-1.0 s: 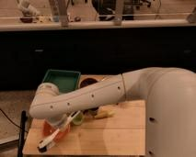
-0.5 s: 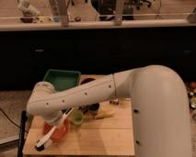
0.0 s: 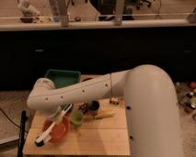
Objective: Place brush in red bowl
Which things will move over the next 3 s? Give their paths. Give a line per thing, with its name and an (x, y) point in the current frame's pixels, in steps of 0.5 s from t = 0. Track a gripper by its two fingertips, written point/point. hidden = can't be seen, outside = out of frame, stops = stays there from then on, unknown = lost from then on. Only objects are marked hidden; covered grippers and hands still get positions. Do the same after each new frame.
robot's right gripper: (55, 126)/(54, 125) (56, 123)/(55, 122) (56, 123)/(55, 122) (55, 124)/(54, 123) (59, 128)/(51, 119) (62, 131)/(49, 116) (62, 130)/(48, 116)

